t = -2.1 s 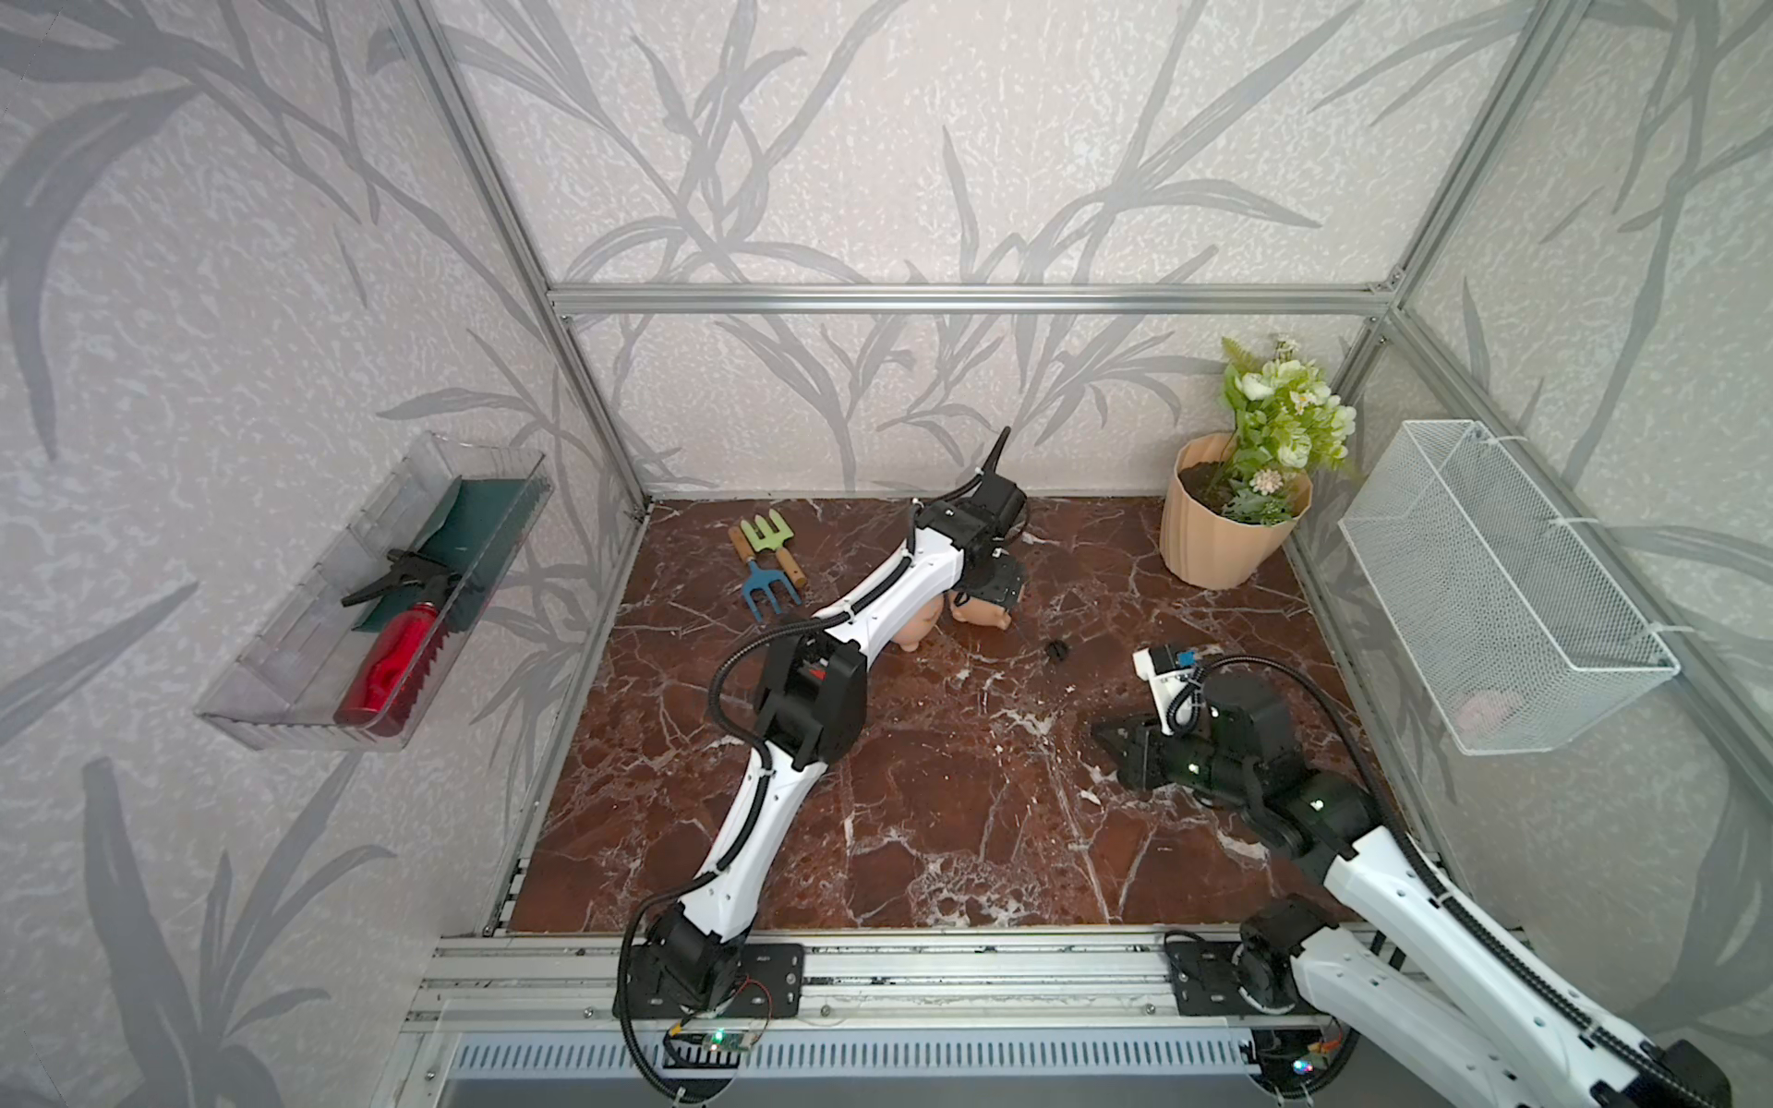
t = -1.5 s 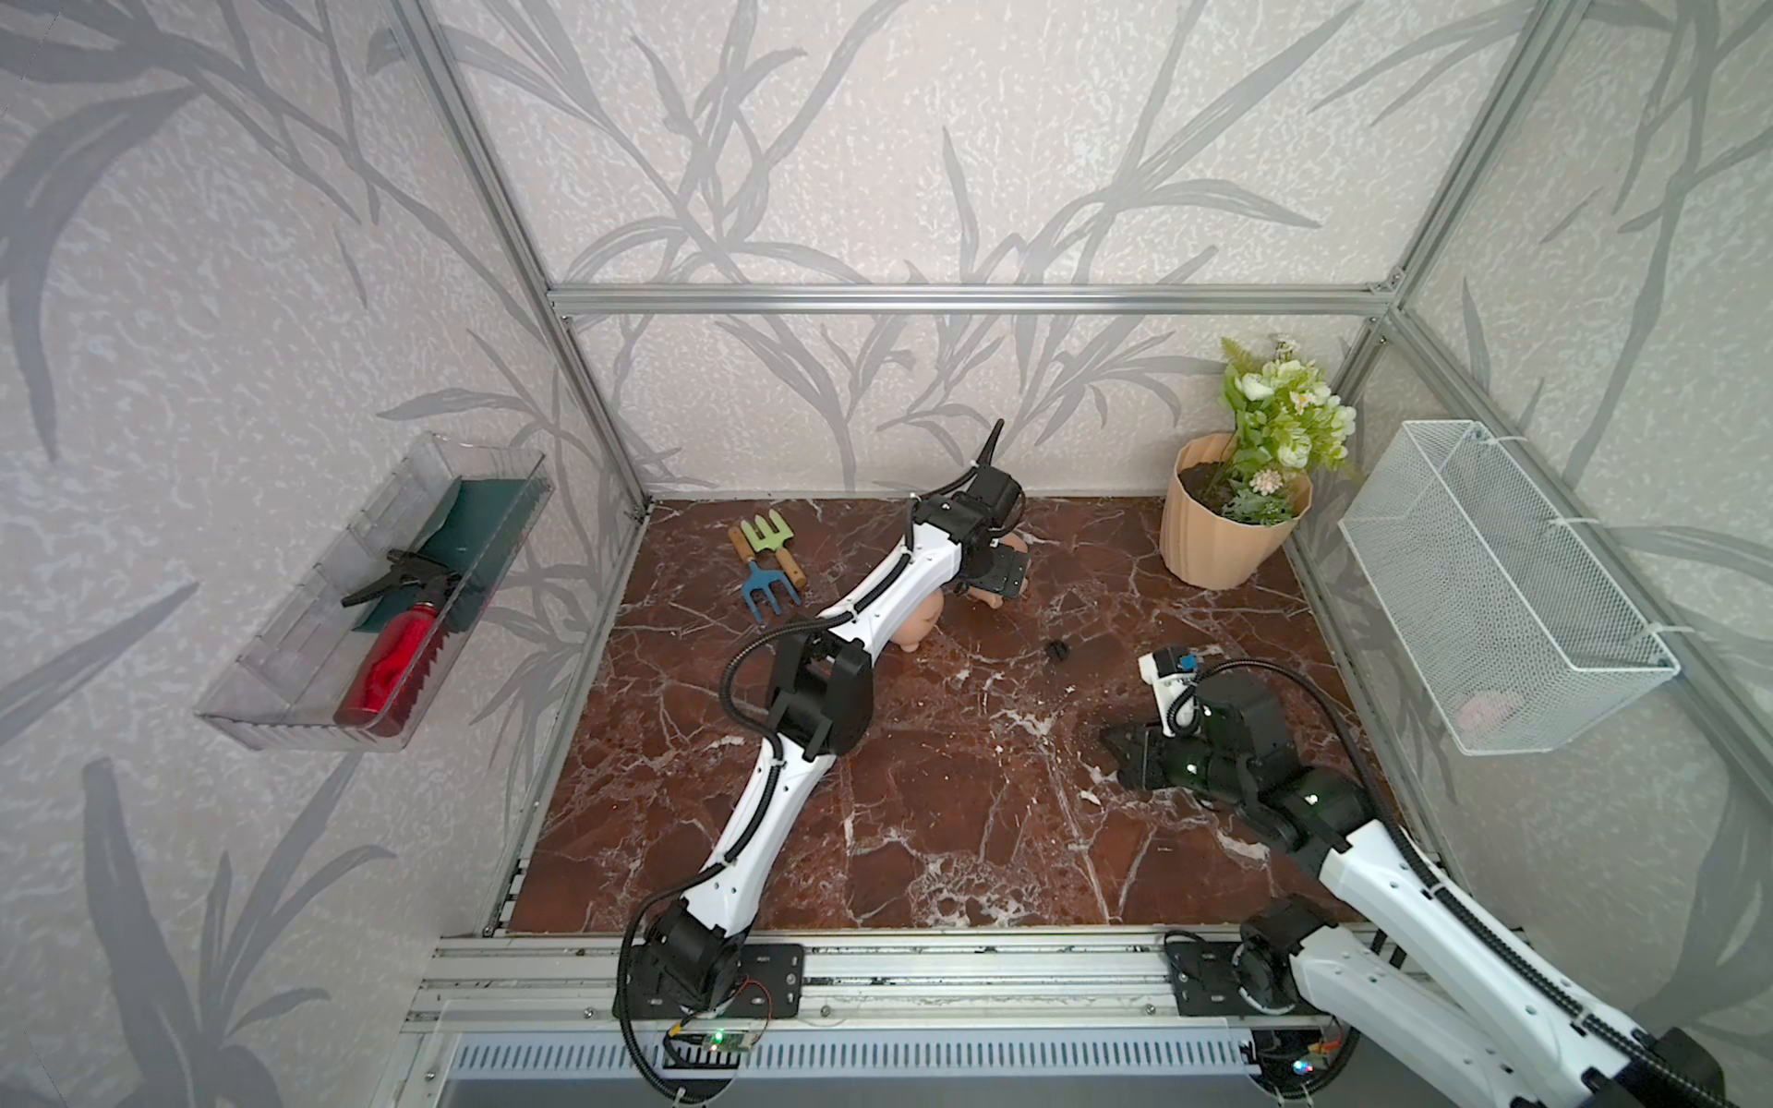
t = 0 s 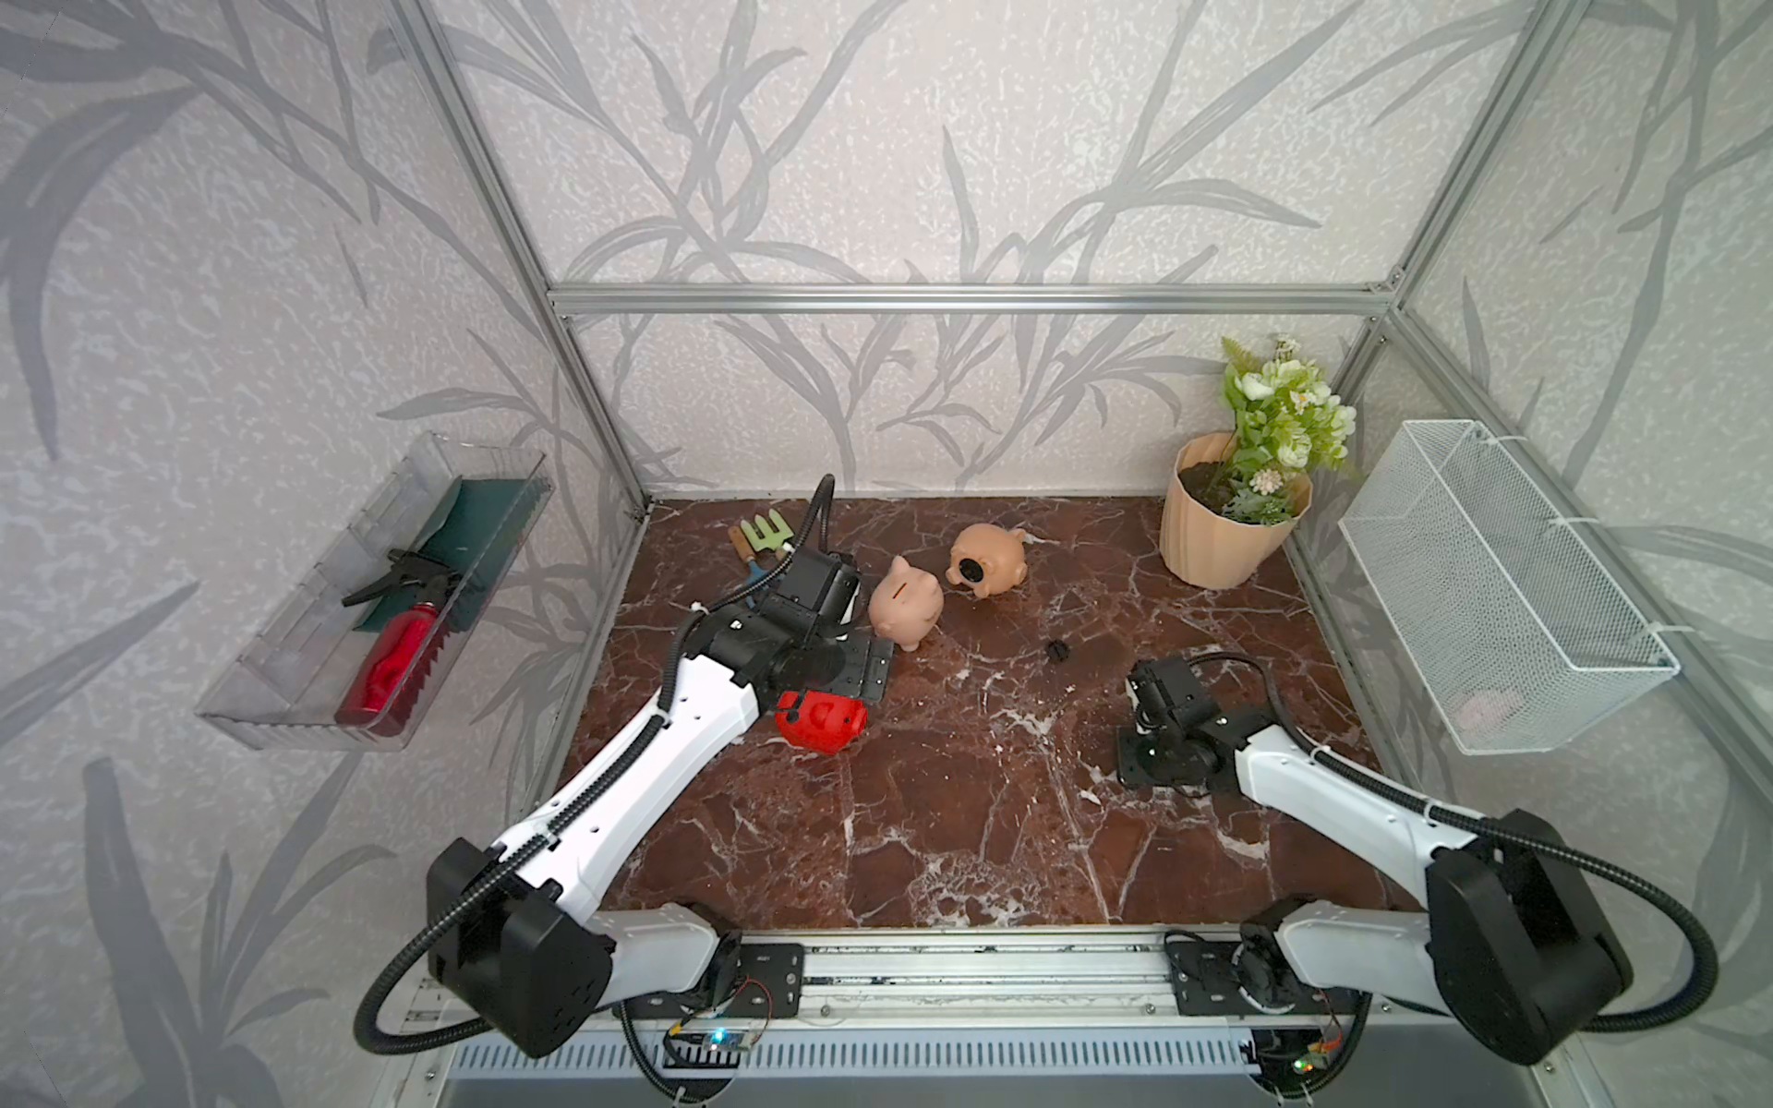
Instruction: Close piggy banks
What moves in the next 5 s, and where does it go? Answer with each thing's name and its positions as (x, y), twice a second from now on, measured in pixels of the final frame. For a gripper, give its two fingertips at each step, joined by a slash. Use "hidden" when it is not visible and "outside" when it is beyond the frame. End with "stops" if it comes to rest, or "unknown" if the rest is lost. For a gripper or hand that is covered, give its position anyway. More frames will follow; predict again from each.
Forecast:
red piggy bank: (820, 715) (820, 715) (820, 715) (820, 714) (825, 711) (851, 706) (876, 704) stops
left gripper: (826, 704)/(876, 715) (823, 700)/(874, 709) (821, 697)/(873, 704) (809, 704)/(858, 701) (815, 716)/(850, 689) (849, 724)/(879, 689) (884, 729)/(915, 699) (872, 731)/(907, 704) (864, 731)/(901, 710) (871, 725)/(909, 706) (886, 715)/(922, 695)

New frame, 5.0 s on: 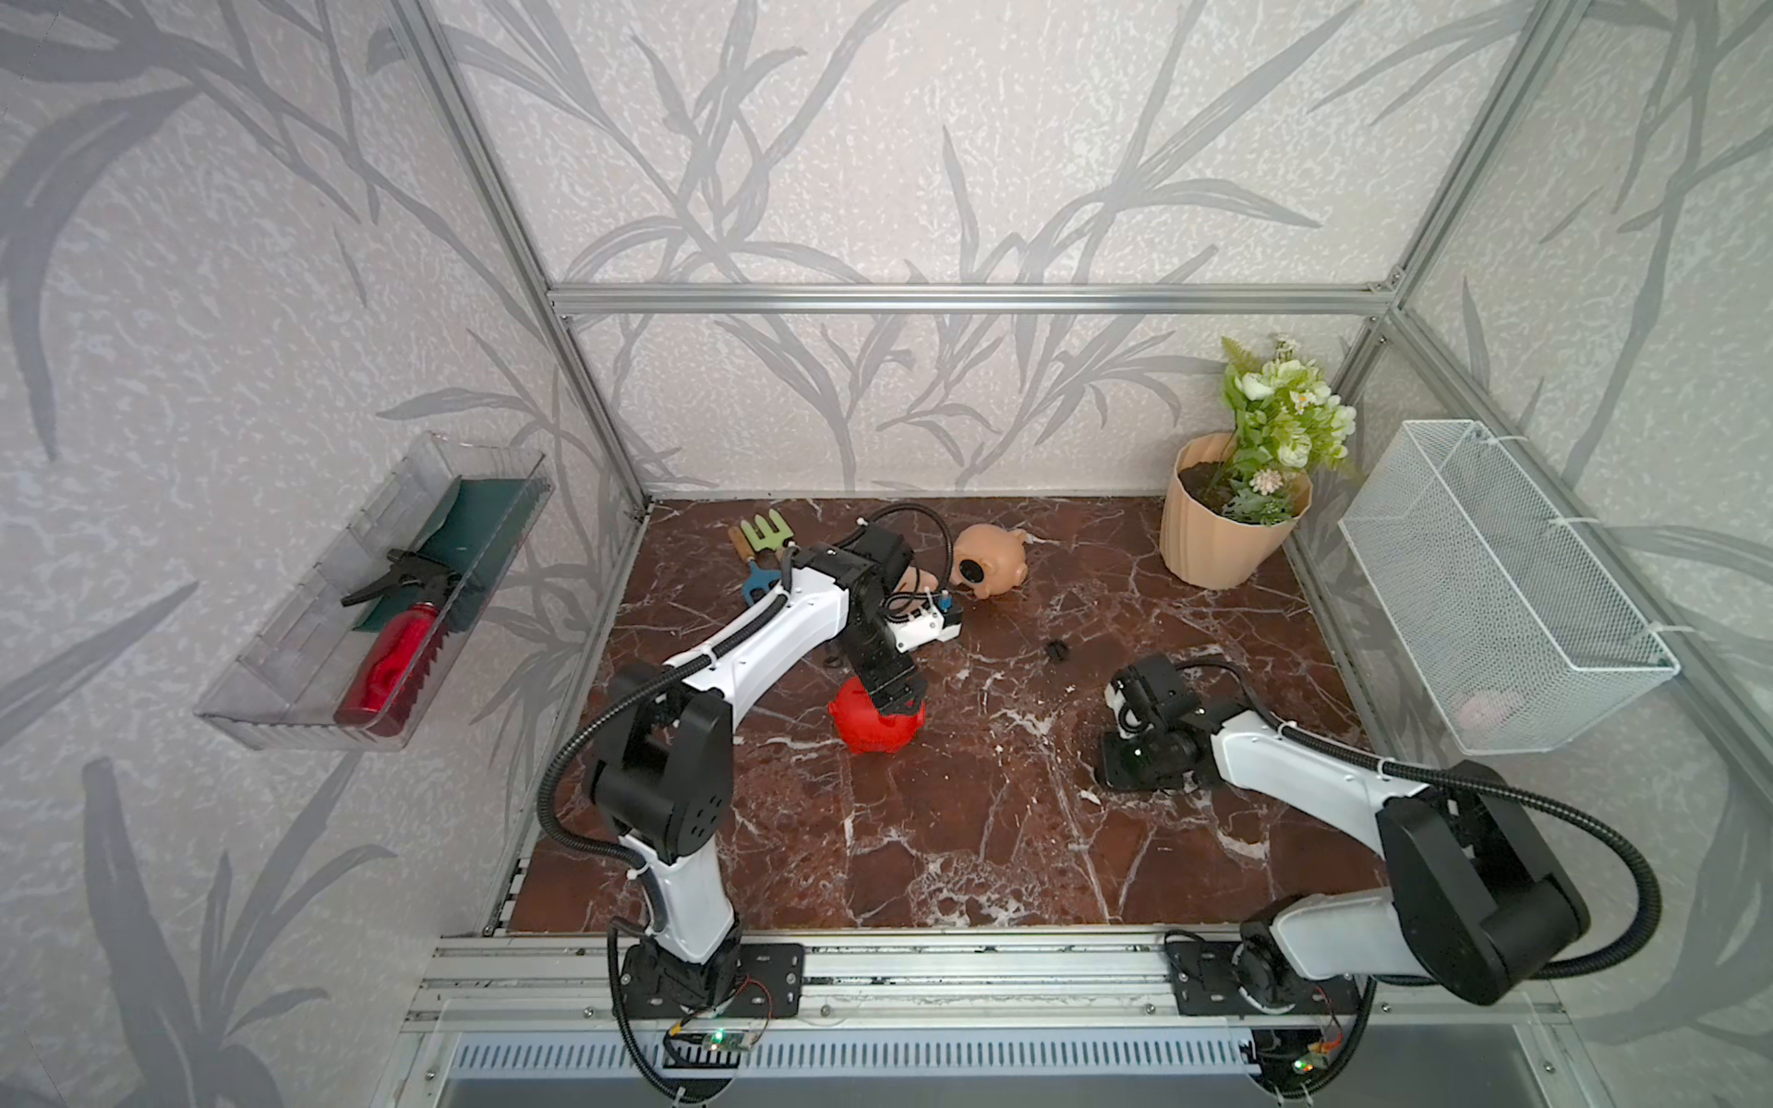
red piggy bank: (878, 712) (878, 712) (878, 712) (878, 712) (897, 720) (909, 729) (909, 727) (920, 728) (940, 731) (929, 731) (917, 731)
left gripper: (886, 715)/(922, 695) (876, 729)/(917, 712) (851, 731)/(892, 720) (859, 734)/(900, 723) (895, 729)/(931, 701) (922, 742)/(953, 715) (925, 735)/(956, 704) (931, 729)/(960, 699) (937, 720)/(965, 695) (918, 708)/(942, 694) (909, 703)/(931, 687)

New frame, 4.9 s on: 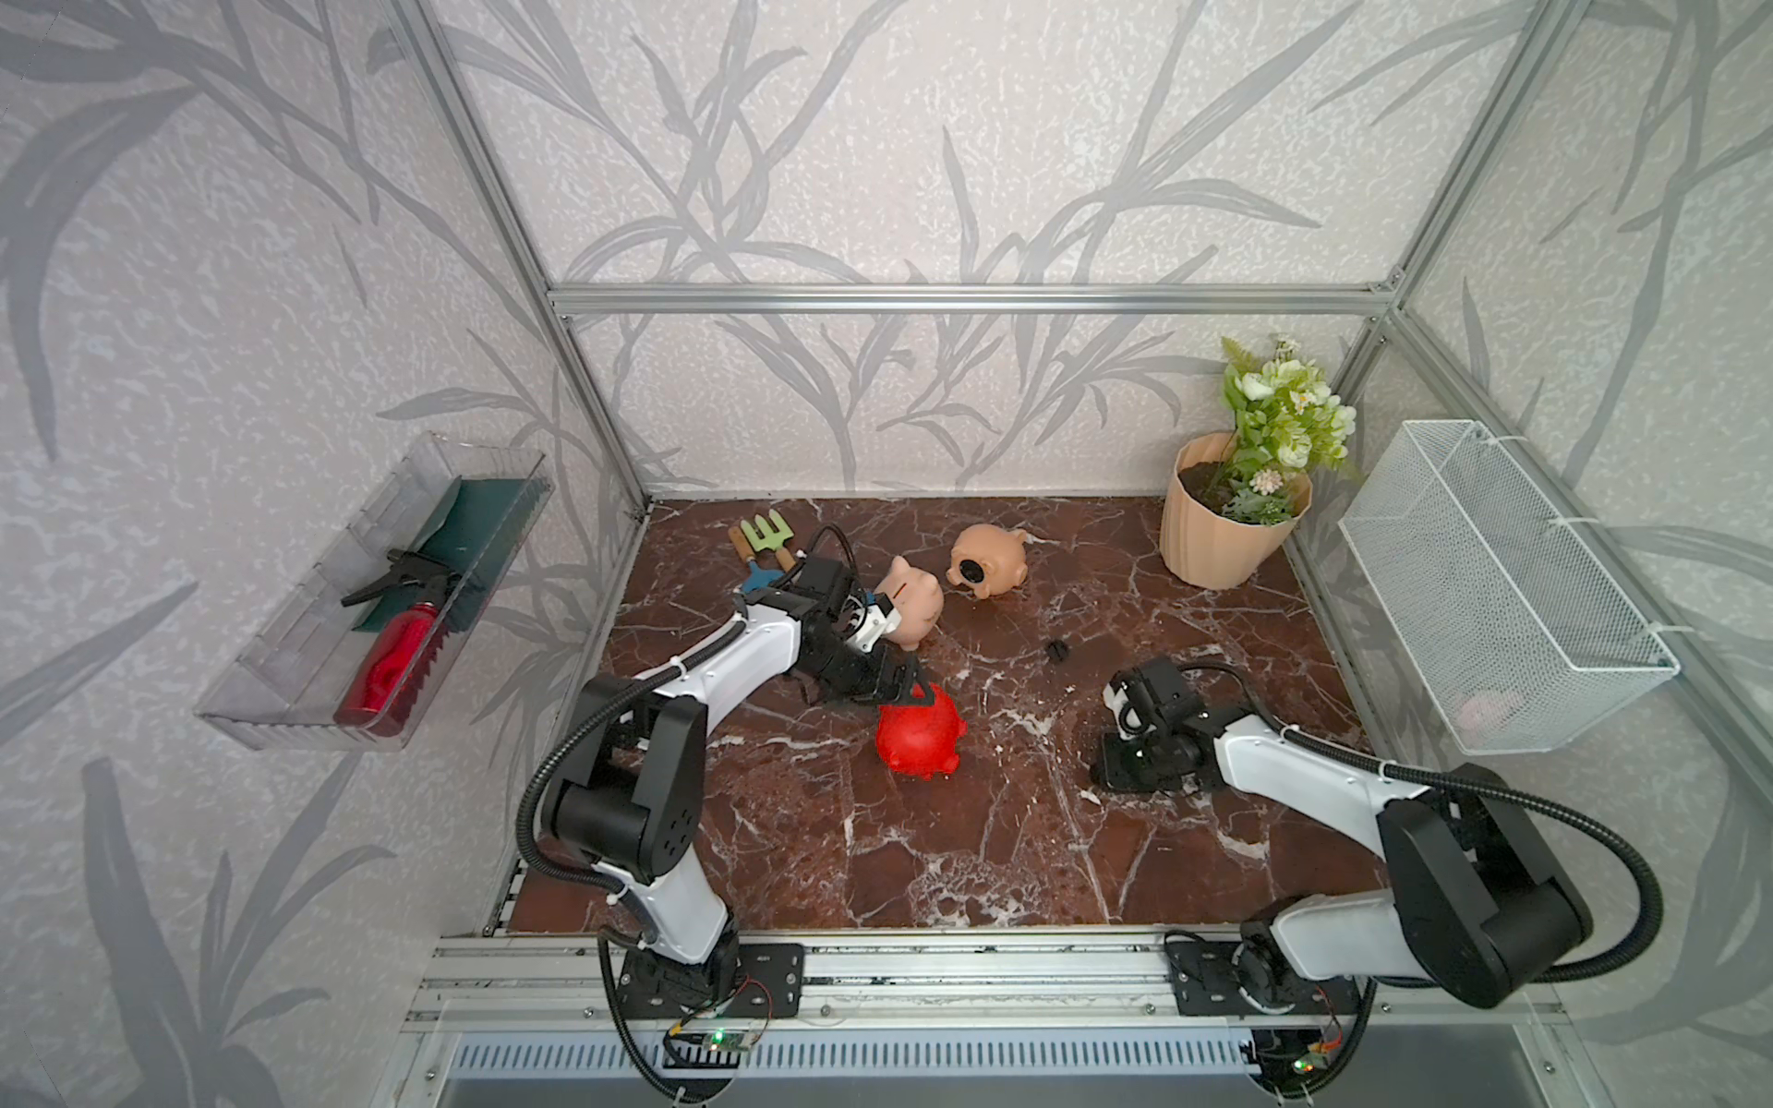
black round plug: hidden hidden (1097, 773) (1097, 773) (1097, 773) hidden hidden hidden hidden hidden (997, 725)
left gripper: (911, 704)/(934, 690) (899, 698)/(920, 678) (896, 714)/(917, 687) (896, 726)/(918, 698) (895, 729)/(917, 701) (892, 731)/(914, 704) (890, 731)/(912, 704) (889, 731)/(911, 704) (894, 730)/(915, 704) stops
right gripper: (1091, 781)/(1094, 765) (1091, 781)/(1096, 765) (1091, 781)/(1097, 765) (1091, 781)/(1097, 765) (1091, 781)/(1097, 765) (1091, 778)/(1097, 762) (1089, 778)/(1095, 762) (1089, 778)/(1094, 762) (1061, 765)/(1067, 749) (1025, 748)/(1033, 733) (997, 734)/(1005, 720)

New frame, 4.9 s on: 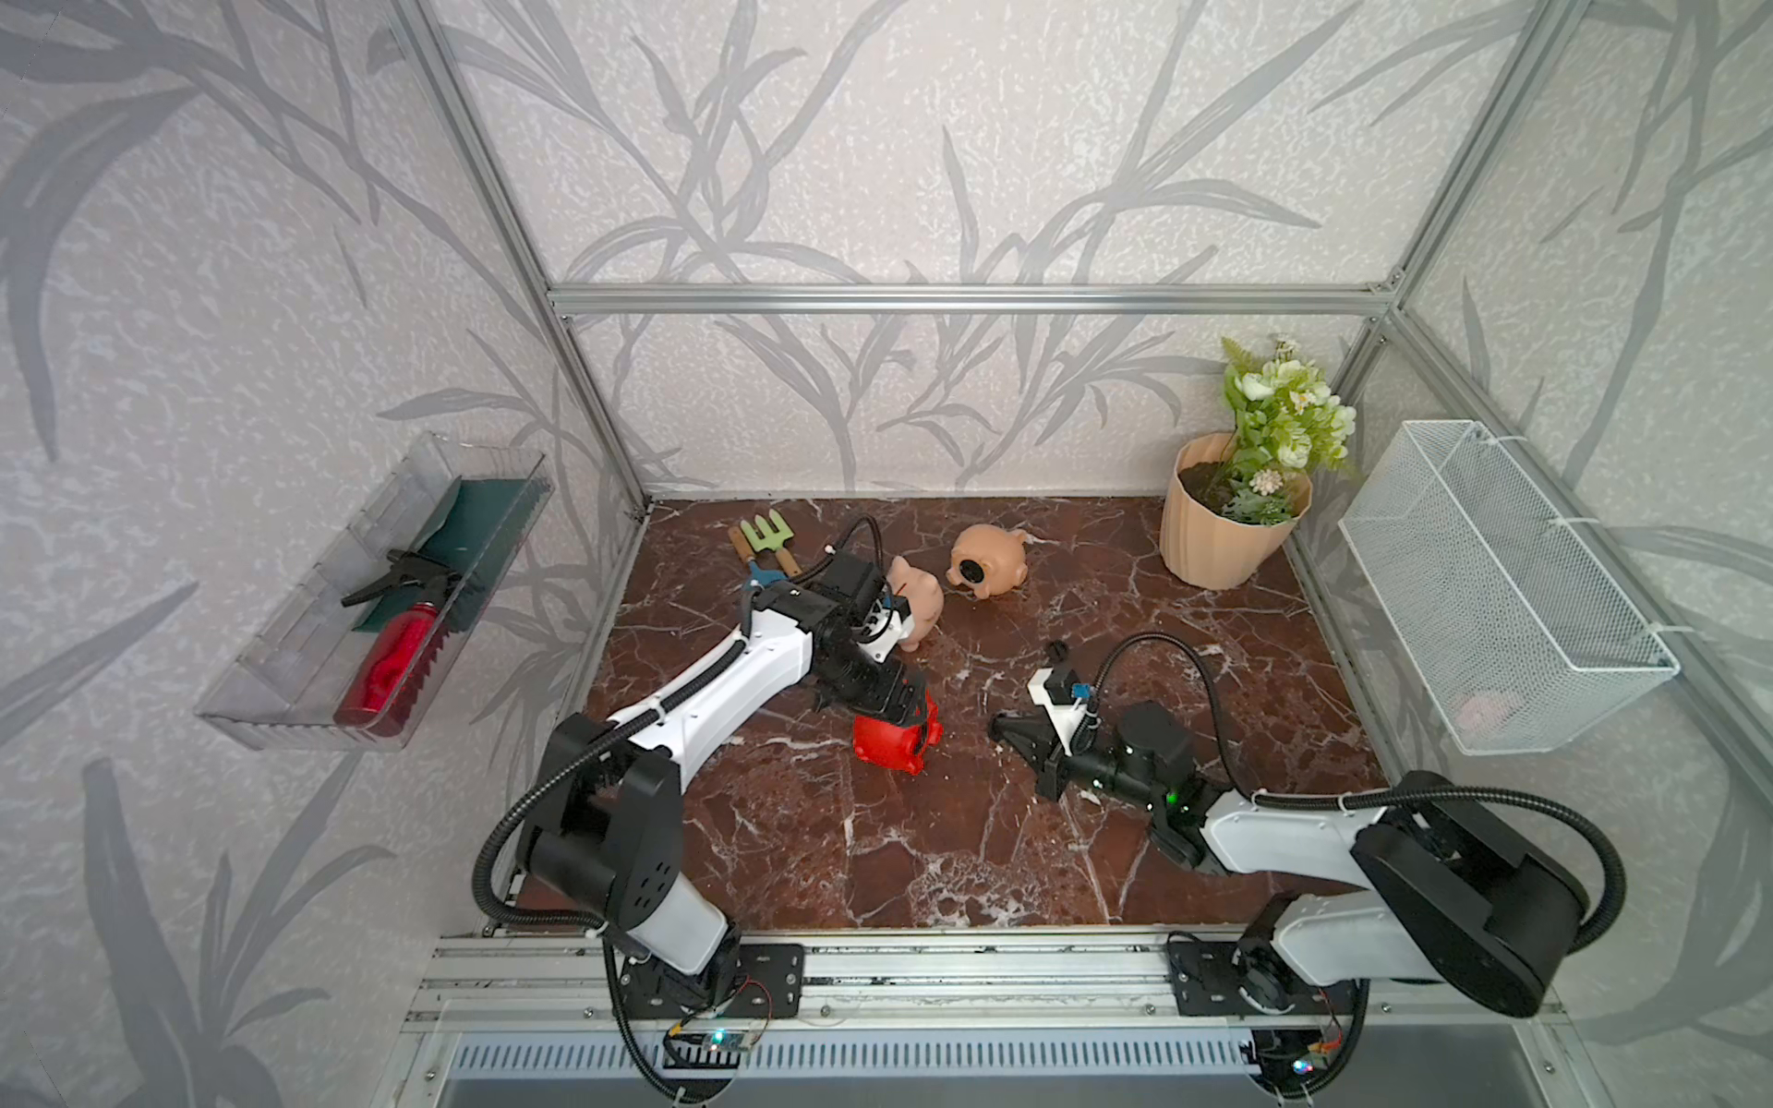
red piggy bank: (895, 729) (896, 729) (896, 729) (895, 729) (904, 729) (914, 729) (924, 729) stops
black round plug: (997, 726) (994, 724) (994, 723) (997, 728) (994, 733) (990, 738) (981, 741) (974, 740) (990, 746) (1032, 777) hidden
right gripper: (997, 734)/(1006, 720) (994, 732)/(1002, 718) (994, 731)/(1002, 717) (997, 736)/(1005, 722) (994, 741)/(1003, 727) (990, 746)/(998, 732) (981, 749)/(990, 735) (974, 749)/(982, 735) (990, 755)/(998, 741) (1030, 785)/(1038, 771) (1054, 817)/(1058, 803)

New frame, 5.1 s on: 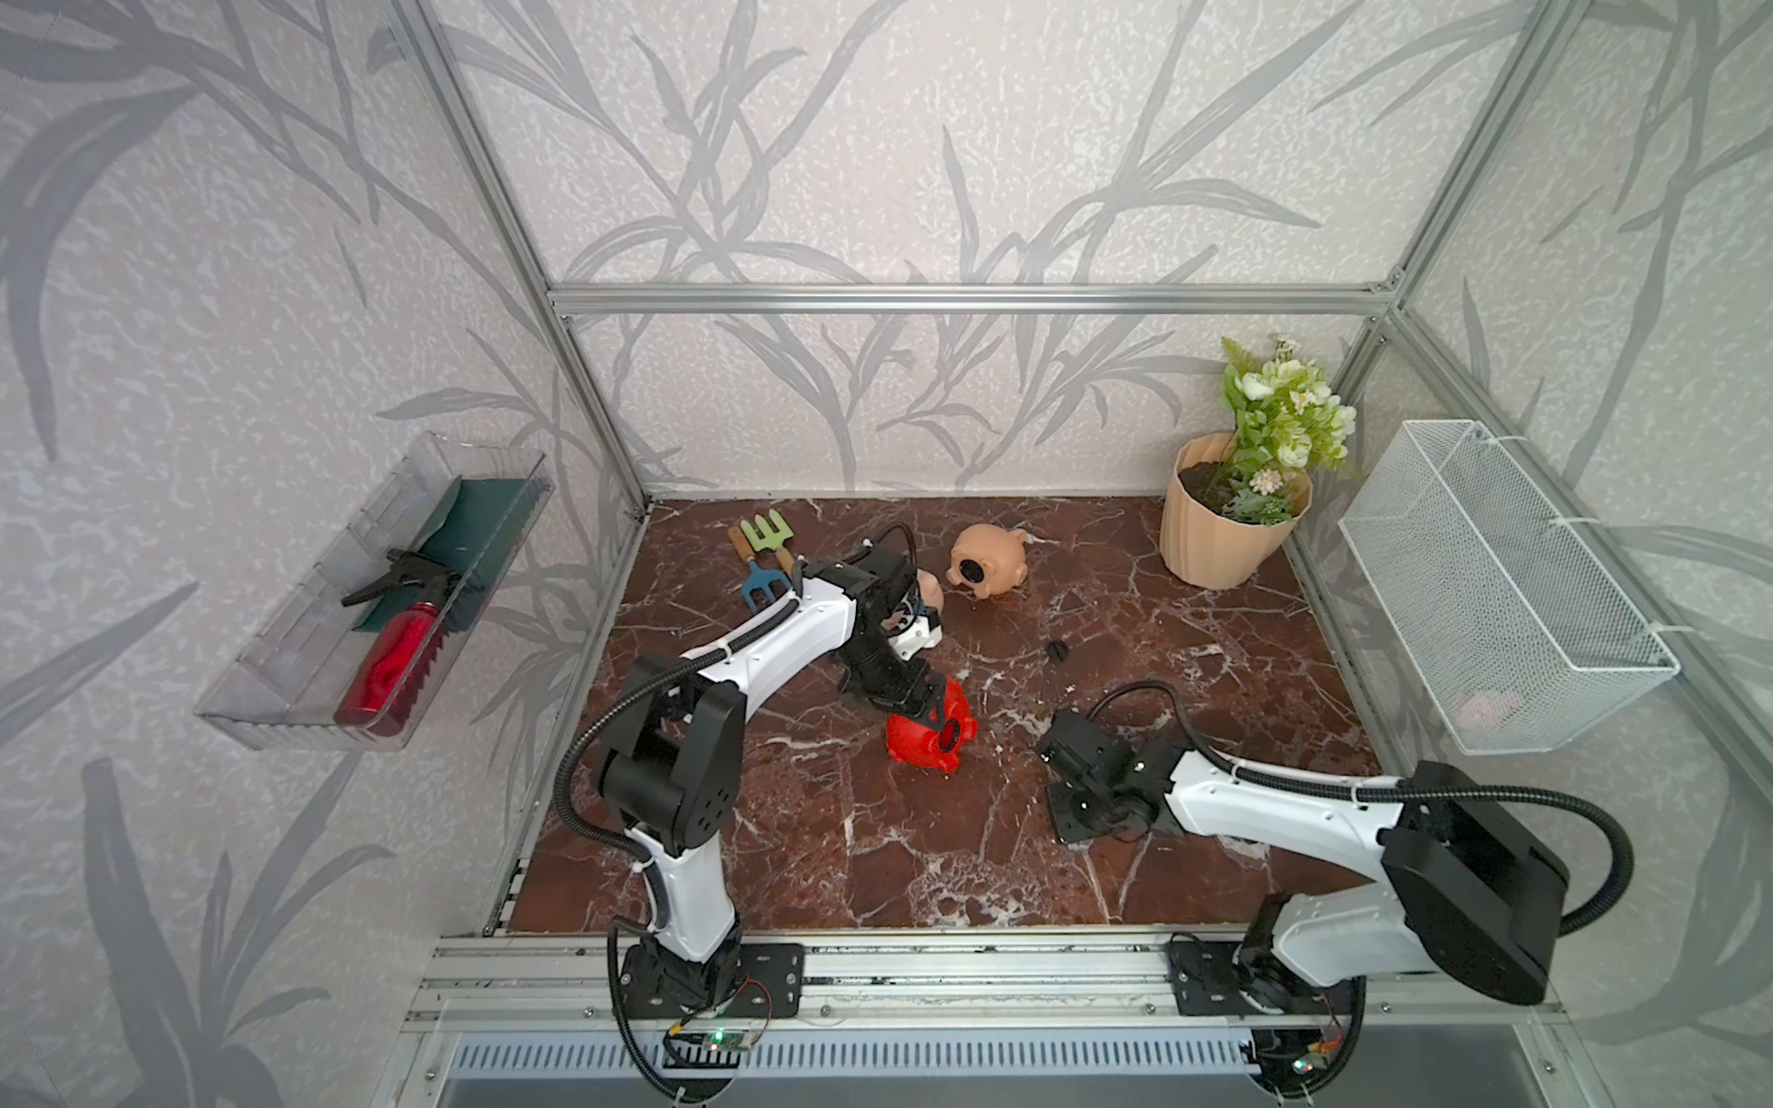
black round plug: hidden hidden hidden hidden (1036, 776) (1021, 751) (997, 739) (981, 743) (969, 741) (958, 734) (954, 734)
right gripper: (1058, 823)/(1061, 809) (1053, 825)/(1055, 812) (1046, 820)/(1049, 806) (1042, 817)/(1044, 803) (1035, 790)/(1040, 776) (1018, 760)/(1026, 746) (996, 747)/(1005, 733) (981, 752)/(989, 738) (969, 749)/(977, 735) (958, 742)/(966, 729) (954, 742)/(962, 729)

